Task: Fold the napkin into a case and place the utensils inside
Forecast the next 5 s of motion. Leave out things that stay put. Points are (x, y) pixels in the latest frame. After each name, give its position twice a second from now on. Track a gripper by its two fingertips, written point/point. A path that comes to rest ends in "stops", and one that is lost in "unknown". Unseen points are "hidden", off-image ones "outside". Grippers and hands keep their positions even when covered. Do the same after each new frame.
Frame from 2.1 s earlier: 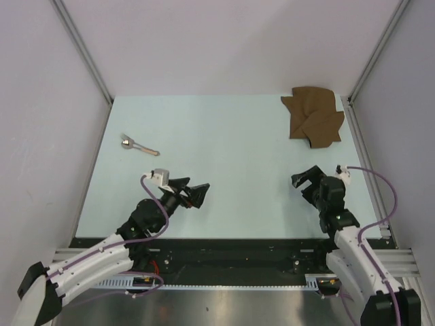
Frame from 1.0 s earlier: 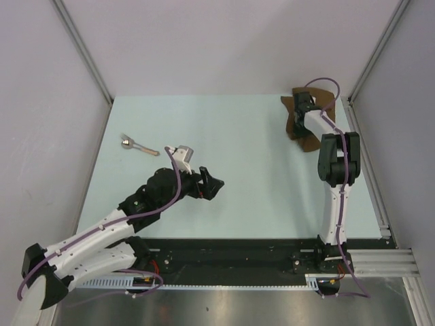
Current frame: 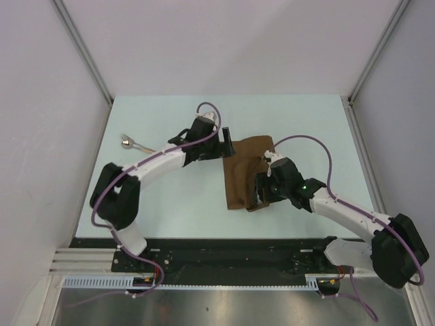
brown cloth napkin: (249, 171) (254, 161) (262, 145) (264, 153) (258, 192) (257, 202) (258, 202) (258, 202) (260, 197) (268, 188) (270, 184)
robot's left gripper: (214, 155)/(233, 152) (222, 153)/(229, 153) (220, 144)/(220, 144) (178, 124)/(178, 124) (194, 151)/(212, 152) (227, 193)/(237, 200) (199, 218)/(205, 218) (202, 224)/(209, 224) (208, 221)/(208, 221) (200, 181)/(200, 181) (202, 105)/(202, 105)
robot's right gripper: (253, 197)/(267, 195) (251, 198)/(262, 199) (277, 179)/(277, 179) (326, 158)/(326, 158) (302, 188)/(302, 188) (305, 181)/(305, 181) (300, 169)/(300, 169) (301, 169)/(301, 169) (304, 171)/(304, 171) (357, 176)/(357, 176) (335, 113)/(335, 113)

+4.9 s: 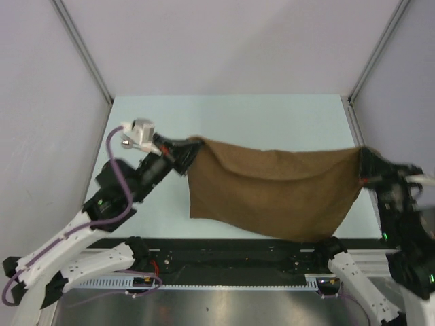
brown cloth napkin: (274, 191) (259, 166) (262, 165) (262, 165) (262, 165) (262, 165) (262, 165) (261, 164) (260, 163) (260, 163) (257, 165)
robot's left gripper: (205, 138)/(205, 138) (208, 106)/(213, 104) (211, 120)/(221, 116) (223, 159)/(233, 156) (201, 167)/(217, 163) (188, 188)/(202, 183) (180, 186)/(198, 179) (178, 191)/(190, 185) (184, 193)/(193, 189) (189, 190)/(191, 189) (187, 188)/(187, 188)
robot's right gripper: (362, 145)/(362, 145) (325, 119)/(329, 123) (308, 120)/(318, 128) (281, 153)/(293, 158) (307, 186)/(318, 195) (311, 218)/(316, 225) (308, 222)/(308, 222) (304, 211)/(304, 211) stops

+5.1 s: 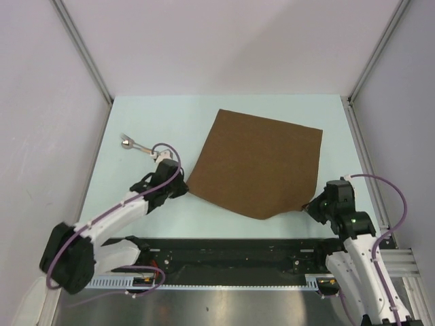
brown cloth napkin: (256, 165) (252, 170) (252, 165) (248, 165) (252, 176) (257, 161) (253, 168) (251, 173) (250, 177) (250, 179) (250, 181)
robot's left gripper: (186, 187)/(186, 187) (181, 194)/(181, 194) (177, 168)/(177, 168) (144, 121)/(144, 121) (194, 93)/(194, 93) (213, 98)/(213, 98) (206, 121)/(206, 121) (190, 159)/(190, 159) (188, 167)/(188, 167) (187, 172)/(187, 172) (186, 175)/(186, 175)
robot's right gripper: (304, 207)/(304, 207) (303, 215)/(303, 215) (315, 193)/(315, 193) (357, 169)/(357, 169) (336, 128)/(336, 128) (325, 128)/(325, 128) (309, 157)/(309, 157) (304, 194)/(304, 194) (303, 208)/(303, 208) (304, 214)/(304, 214) (304, 217)/(304, 217)

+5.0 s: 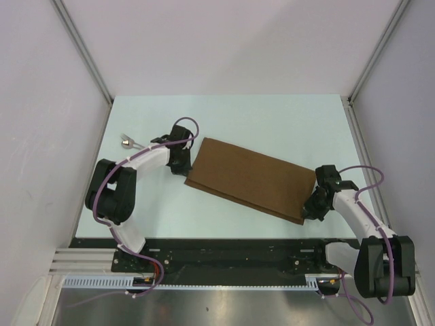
robot's left gripper: (187, 174)/(187, 174) (186, 175)/(186, 175) (186, 177)/(186, 177) (185, 180)/(185, 180) (174, 176)/(186, 175) (196, 179)/(196, 179) (225, 144)/(225, 144) (229, 146)/(229, 146) (217, 145)/(217, 145) (211, 139)/(211, 139) (216, 126)/(218, 124)
robot's right gripper: (304, 217)/(304, 217) (302, 221)/(302, 221) (302, 221)/(302, 221) (302, 221)/(302, 221) (301, 209)/(311, 217) (300, 217)/(300, 217) (290, 174)/(295, 181) (270, 157)/(270, 157) (275, 159)/(275, 159) (277, 157)/(278, 157) (292, 140)/(296, 145)

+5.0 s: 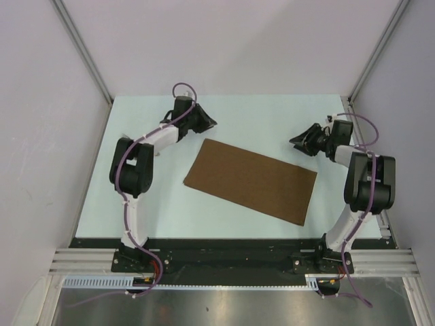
brown cloth napkin: (250, 181) (250, 181) (251, 181) (251, 181) (250, 180) (258, 181) (265, 182) (246, 177) (242, 176) stops
robot's left gripper: (214, 126)/(216, 124) (218, 143)/(218, 143) (214, 142)/(214, 142) (216, 144)/(225, 139) (241, 190)/(250, 192) (237, 177)/(247, 180) (227, 175)/(237, 177) (216, 172)/(226, 173) (211, 173)/(221, 174) (208, 174)/(218, 174) (207, 174)/(218, 174)
robot's right gripper: (291, 141)/(295, 146) (297, 169)/(299, 172) (308, 169)/(308, 173) (311, 164)/(322, 174) (305, 195)/(313, 200) (305, 195)/(305, 195) (320, 188)/(320, 188) (248, 168)/(248, 168) (230, 163)/(230, 163) (225, 168)/(225, 168) (224, 168)/(224, 168)

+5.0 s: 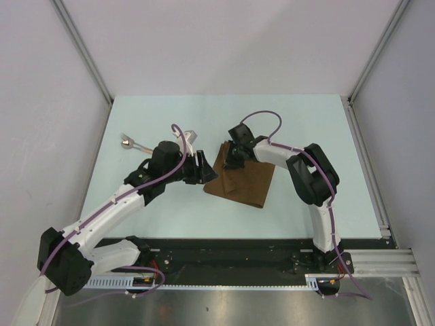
robot's left gripper: (207, 174)/(218, 174) (208, 175)/(218, 176) (206, 175)/(216, 175) (214, 185)/(223, 184) (201, 178)/(216, 178) (206, 180)/(209, 180) (203, 180)/(211, 180) (195, 184)/(206, 184) (200, 187)/(209, 188) (204, 187)/(209, 188) (207, 187)/(208, 188)
robot's right gripper: (224, 168)/(224, 168) (222, 169)/(223, 170) (229, 161)/(240, 166) (252, 199)/(256, 201) (253, 196)/(256, 197) (257, 203)/(259, 204) (256, 194)/(258, 195) (257, 197)/(259, 198) (257, 198)/(258, 198) (257, 199)/(258, 199) (254, 204)/(254, 204)

